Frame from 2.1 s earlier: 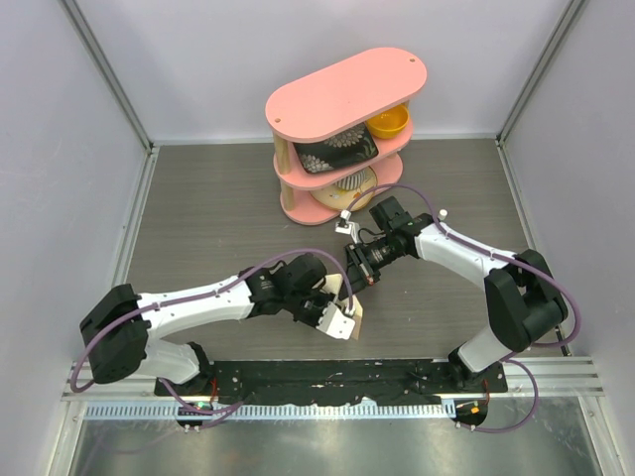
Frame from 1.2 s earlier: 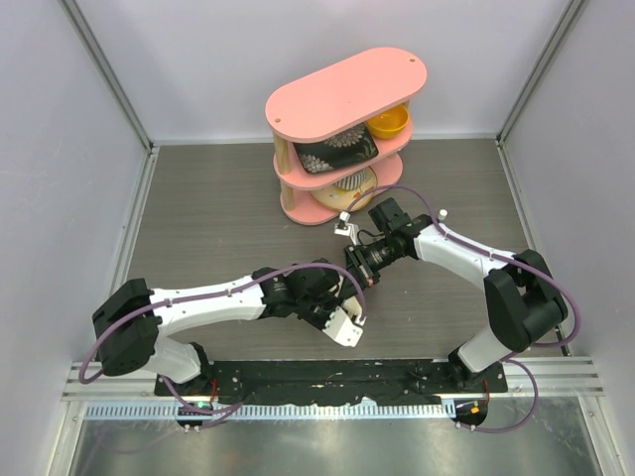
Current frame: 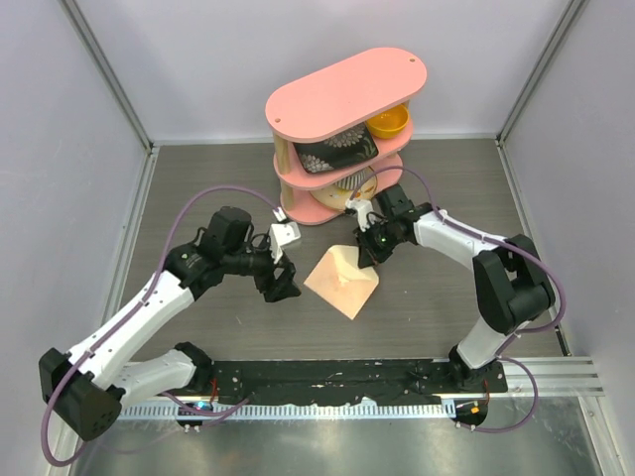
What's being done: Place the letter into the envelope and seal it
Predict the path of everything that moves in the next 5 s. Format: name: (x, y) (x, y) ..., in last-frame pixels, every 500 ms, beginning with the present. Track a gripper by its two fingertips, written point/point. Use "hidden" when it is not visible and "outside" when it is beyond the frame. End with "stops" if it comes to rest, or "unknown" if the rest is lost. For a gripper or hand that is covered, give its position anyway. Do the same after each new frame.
peach envelope: (342, 281) (362, 278) stops
green and white glue stick: hidden (439, 222) (439, 222) (439, 222) (439, 222) (439, 222) (436, 220) (425, 210) (392, 205) (352, 240) (345, 256)
small white glue cap: (443, 214) (443, 214) (443, 214) hidden hidden hidden (441, 212) (433, 204) (402, 199) (363, 232) (363, 239)
robot's left gripper: (292, 267)/(301, 292) (290, 267)/(304, 287) (293, 254)/(308, 276) (295, 251)/(310, 272) (296, 249)/(311, 270) (296, 250)/(311, 270) (297, 249)/(311, 268) (298, 250)/(312, 269) (305, 239)/(319, 263) (326, 242)/(338, 264) (339, 253)/(347, 270)
robot's right gripper: (361, 266)/(361, 266) (377, 267)/(385, 261) (403, 216)/(428, 207) (433, 217)/(454, 213) (437, 217)/(454, 214) (437, 214)/(452, 212) (439, 214)/(448, 212) (437, 212)/(444, 211) (392, 196)/(396, 193) (361, 231)/(364, 227) (356, 244)/(359, 239)

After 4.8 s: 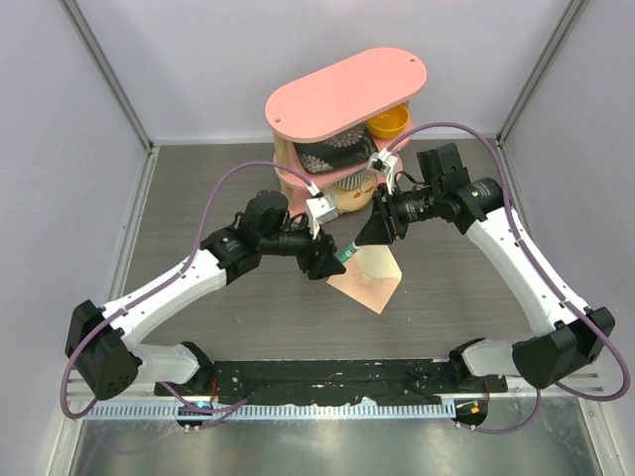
green and white glue stick: (346, 254) (342, 258) (339, 263) (330, 264) (318, 263) (316, 264) (309, 270) (309, 286) (313, 282) (316, 279) (319, 278)
small white glue cap: (357, 245) (373, 229) (389, 214) (417, 219) (447, 244) (449, 235) (449, 235) (449, 235) hidden hidden hidden
robot's left gripper: (337, 250)/(345, 268) (342, 254)/(348, 268) (347, 261)/(348, 263) (325, 266)/(327, 270) (315, 271)/(317, 275) (315, 271)/(316, 274) (304, 270)/(305, 274) (308, 278)/(306, 282) (315, 271)/(312, 275) stops
robot's right gripper: (357, 241)/(360, 237) (354, 247)/(357, 242) (359, 240)/(362, 235) (423, 213)/(429, 210) (445, 235)/(452, 232) (439, 238)/(458, 232) (415, 196)/(435, 187) (344, 242)/(353, 239) (320, 273)/(329, 268) (314, 278)/(319, 272) (317, 282)/(321, 277)

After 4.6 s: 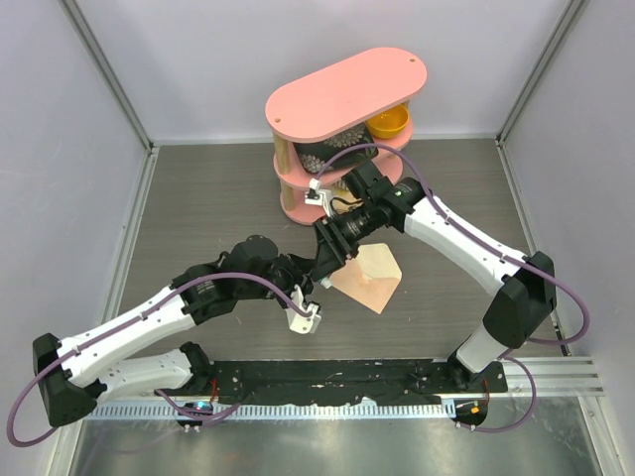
robot's left gripper: (315, 267)/(313, 272) (315, 268)/(313, 272) (315, 265)/(313, 271) (290, 250)/(292, 279) (306, 271)/(304, 298) (298, 271)/(303, 288) (309, 266)/(315, 272) (309, 263)/(315, 268) (313, 267)/(319, 271) stops
robot's right gripper: (313, 279)/(319, 273) (318, 282)/(321, 279) (319, 282)/(321, 278) (330, 283)/(331, 278) (330, 300)/(328, 293) (332, 278)/(332, 269) (330, 276)/(331, 266) (334, 277)/(334, 267) stops

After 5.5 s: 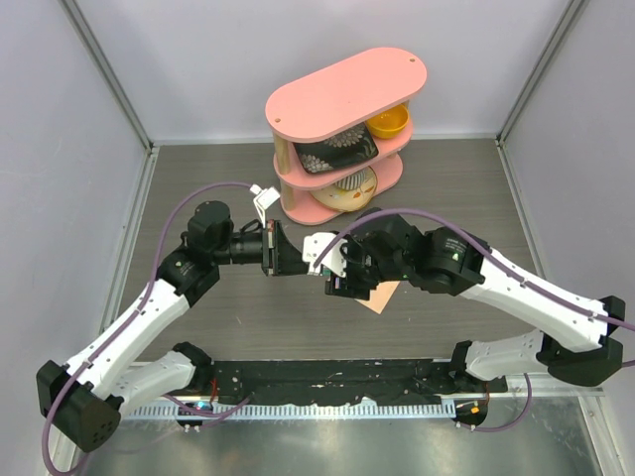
green and white glue stick: (320, 271) hidden (316, 286) (308, 296) (317, 291) (326, 270) hidden hidden hidden (316, 284) (303, 290)
robot's left gripper: (316, 267)/(317, 267) (318, 266)/(318, 266) (306, 278)/(306, 281) (294, 294)/(293, 297) (276, 266)/(275, 300) (299, 271)/(309, 285) (311, 272)/(317, 270) (314, 271)/(316, 269) (313, 271)/(314, 270) (304, 278)/(304, 282) (288, 286)/(287, 293)
robot's right gripper: (337, 286)/(339, 257) (332, 272)/(332, 266) (321, 290)/(320, 281) (309, 306)/(309, 299) (328, 291)/(328, 284) (333, 273)/(334, 264) (331, 270)/(330, 261) (329, 269)/(328, 259) (327, 271)/(326, 261) (318, 285)/(317, 275) (303, 301)/(302, 295)

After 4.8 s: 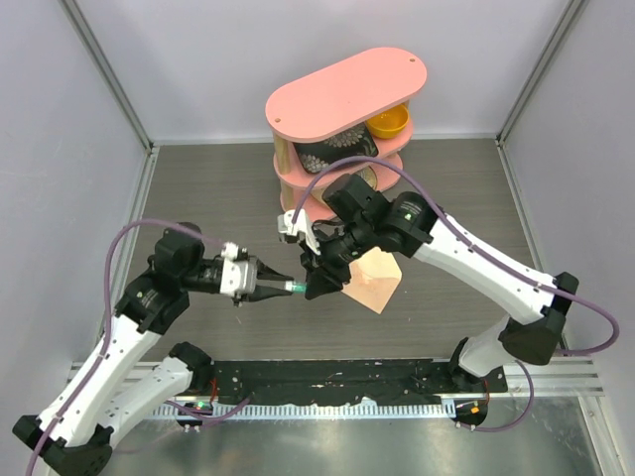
green and white glue stick: (303, 288) (303, 294) (330, 258) (328, 274) (323, 282) hidden (319, 289) (312, 306) (314, 304) (321, 284) hidden
robot's left gripper: (293, 283)/(292, 290) (293, 286)/(292, 289) (286, 269)/(286, 297) (306, 260)/(309, 262) (309, 265)/(313, 261) (314, 269)/(316, 267) (314, 272)/(314, 272) (295, 305)/(294, 313) (287, 268)/(285, 287) (289, 255)/(299, 279) (308, 263)/(314, 266)
robot's right gripper: (307, 295)/(307, 288) (307, 304)/(307, 298) (334, 266)/(335, 258) (335, 278)/(334, 269) (333, 275)/(332, 266) (330, 274)/(329, 264) (328, 279)/(327, 270) (308, 322)/(307, 314) (317, 321)/(316, 314) (336, 274)/(336, 264) (334, 276)/(334, 266)

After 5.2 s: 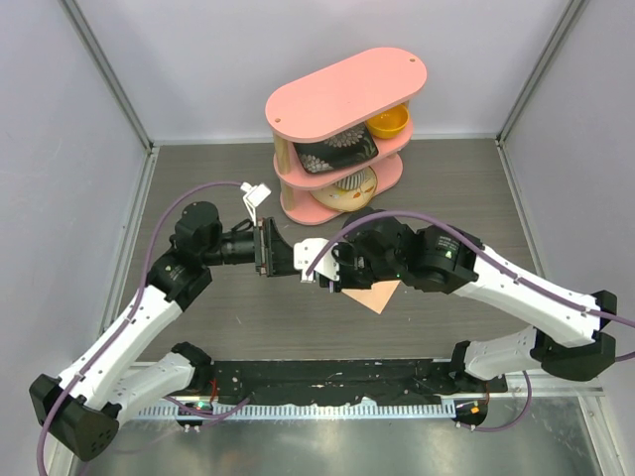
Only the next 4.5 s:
green and white glue stick: hidden hidden (302, 307) (301, 313) (306, 315) (319, 297) (326, 286) (329, 281) (331, 276) (326, 266)
robot's left gripper: (310, 265)/(315, 267) (313, 274)/(313, 275) (288, 304)/(287, 308) (287, 305)/(286, 308) (290, 302)/(290, 303) (279, 276)/(279, 285) (302, 255)/(307, 272) (312, 267)/(318, 275) (301, 256)/(306, 258) (313, 257)/(316, 260)
robot's right gripper: (331, 277)/(331, 267) (328, 281)/(327, 272) (303, 319)/(302, 311) (301, 323)/(301, 318) (302, 326)/(303, 323) (310, 313)/(311, 309) (330, 289)/(330, 281) (334, 292)/(335, 283) (336, 285)/(338, 276) (324, 273)/(326, 264)

